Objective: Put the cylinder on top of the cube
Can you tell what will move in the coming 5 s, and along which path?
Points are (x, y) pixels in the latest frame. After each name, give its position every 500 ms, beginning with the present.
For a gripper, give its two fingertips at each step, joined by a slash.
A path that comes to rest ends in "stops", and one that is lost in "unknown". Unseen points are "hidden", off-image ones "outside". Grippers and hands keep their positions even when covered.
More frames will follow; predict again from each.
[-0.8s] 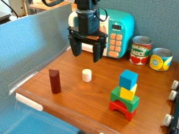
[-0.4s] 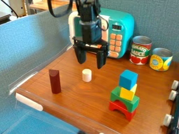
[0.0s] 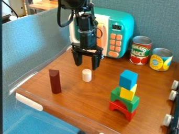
white cylinder: (87, 76) (87, 76) (87, 76) (87, 75) (88, 73) (97, 51) (118, 30) (126, 45) (127, 53) (128, 61) (128, 67)
robot gripper: (79, 65)/(95, 70) (77, 67)/(92, 72) (77, 67)/(92, 72) (78, 71)/(93, 75) (80, 71)/(92, 74) (89, 51)/(101, 53) (109, 28)/(122, 32) (116, 43)/(129, 48) (118, 50)/(130, 56) (119, 58)/(130, 64) (120, 62)/(132, 70)

